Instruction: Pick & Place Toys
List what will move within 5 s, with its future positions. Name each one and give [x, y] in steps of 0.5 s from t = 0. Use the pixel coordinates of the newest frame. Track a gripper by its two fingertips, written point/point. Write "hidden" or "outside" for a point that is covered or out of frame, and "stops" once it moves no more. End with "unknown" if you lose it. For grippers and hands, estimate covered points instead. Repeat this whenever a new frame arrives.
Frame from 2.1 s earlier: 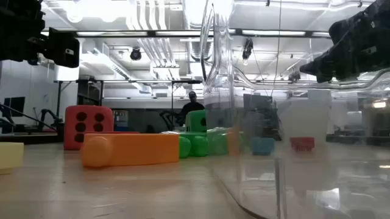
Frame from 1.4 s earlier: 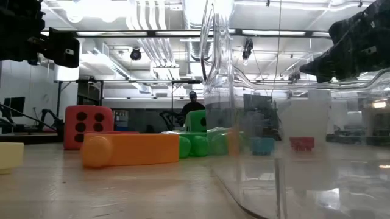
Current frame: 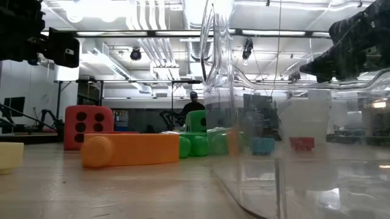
robot's left gripper: [72, 37]/[42, 26] [73, 36]/[45, 25] [74, 35]/[46, 23] [79, 37]/[55, 25] [96, 49]/[84, 39] [98, 52]/[86, 42] [98, 52]/[86, 42] [98, 52]/[86, 42] [98, 54]/[86, 44] [104, 72]/[98, 64] [113, 70]/[108, 62]
robot's right gripper: [299, 67]/[299, 67] [298, 64]/[298, 64] [297, 53]/[297, 53] [297, 43]/[297, 43] [298, 39]/[298, 39] [298, 40]/[298, 40] [295, 43]/[295, 43] [293, 53]/[292, 56] [286, 69]/[278, 80] [297, 104]/[282, 104] [304, 124]/[283, 121]

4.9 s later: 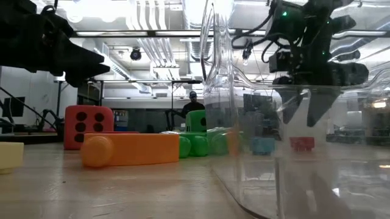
small red brick: [302, 144] [302, 144] [300, 143] [297, 120] [295, 61] [298, 21] [327, 57] [348, 103] [336, 149] stops
robot's left gripper: [111, 70]/[105, 61] [117, 72]/[113, 65] [117, 72]/[114, 65] [117, 72]/[114, 63] [117, 70]/[114, 61] [117, 70]/[114, 62] [117, 73]/[113, 65] [117, 73]/[113, 65] [117, 73]/[113, 65] [116, 64]/[109, 53] [138, 69]/[127, 49]
robot's right gripper: [303, 120]/[283, 117] [304, 139]/[283, 134] [296, 141]/[290, 139] [288, 123]/[282, 122] [271, 27]/[262, 34] [303, 18]/[289, 27] [336, 55]/[315, 62] [359, 107]/[331, 110] [373, 72]/[313, 88] outside outside/[293, 3]

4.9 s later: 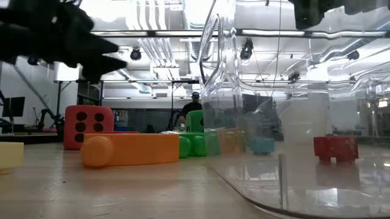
large orange block: [130, 150] [130, 150] [130, 150] [129, 148] [139, 127] [166, 76] [193, 25] [232, 6] [260, 10] [304, 84] [332, 137]
large red block: [112, 144] [112, 144] [112, 144] [100, 144] [94, 144] stops
robot's left gripper: [129, 64]/[120, 48] [151, 102]/[141, 82] [152, 117]/[141, 96] [144, 151]/[139, 152] [136, 151]/[133, 156] [137, 147]/[134, 150] [216, 21]/[216, 5] [258, 11]/outside [295, 11]/outside [297, 3]/outside [265, 24]/outside
robot's right gripper: outside [309, 16]/[294, 22] [310, 21]/[294, 27] [310, 21]/[294, 27] [308, 22]/[293, 28] [308, 21]/[293, 28] [307, 16]/[292, 22] [306, 13]/[292, 20] [306, 14]/[292, 20] stops

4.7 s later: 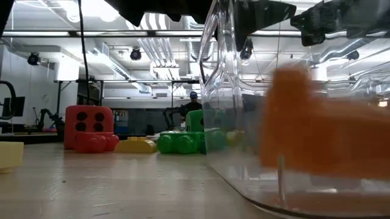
large orange block: [329, 132] [335, 141] [340, 150] [346, 159] stops
yellow curved brick: [135, 145] [135, 145] [135, 145] [135, 145] [133, 145] [171, 86] [219, 13] [241, 28] [259, 47] [260, 89] [261, 132]
robot's left gripper: [297, 10]/outside [217, 62]/[208, 43] [154, 131]/[144, 138] [144, 146]/[138, 154] [141, 148]/[138, 151] [181, 77]/[180, 72] [229, 15]/outside [265, 28]/[261, 10] [268, 46]/[257, 9] [262, 56]/[250, 21] [256, 73]/[251, 51]
robot's right gripper: [307, 16]/[292, 22] [307, 18]/[293, 24] [307, 19]/[293, 25] [307, 20]/[292, 26] [307, 20]/[292, 26] [306, 25]/[292, 30] [303, 23]/[289, 29] stops

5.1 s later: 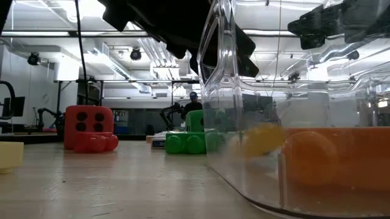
yellow curved brick: [261, 140] [263, 145] [265, 150] stops
large red block: [96, 142] [96, 142] [96, 142] [92, 142] [86, 141] [82, 141] [81, 141] [88, 130] [141, 74] [194, 14] [256, 18]
robot's left gripper: [256, 74]/[252, 52] [217, 60]/[218, 44] [124, 117]/[134, 104] [92, 132]/[106, 128] [85, 130]/[97, 132] [81, 133]/[89, 137] [75, 146]/[81, 148] [85, 141]/[85, 141] [149, 76]/[149, 75] [206, 16]/[206, 15] [257, 32]/[256, 29]

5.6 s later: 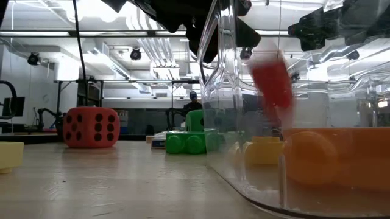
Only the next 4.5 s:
large red block: [272, 89] [291, 110] [311, 131] [317, 137] stops
green square block: [186, 143] [186, 143] [186, 143] [183, 143] [172, 143] [165, 140] [165, 128] [166, 110] [211, 66] [256, 21]
robot's left gripper: [258, 42]/[247, 10] [226, 38]/[218, 15] [185, 118]/[181, 124] [181, 134]/[177, 141] [167, 141]/[163, 146] [162, 134]/[160, 135] [160, 128]/[160, 128] [168, 93]/[168, 93] outside outside

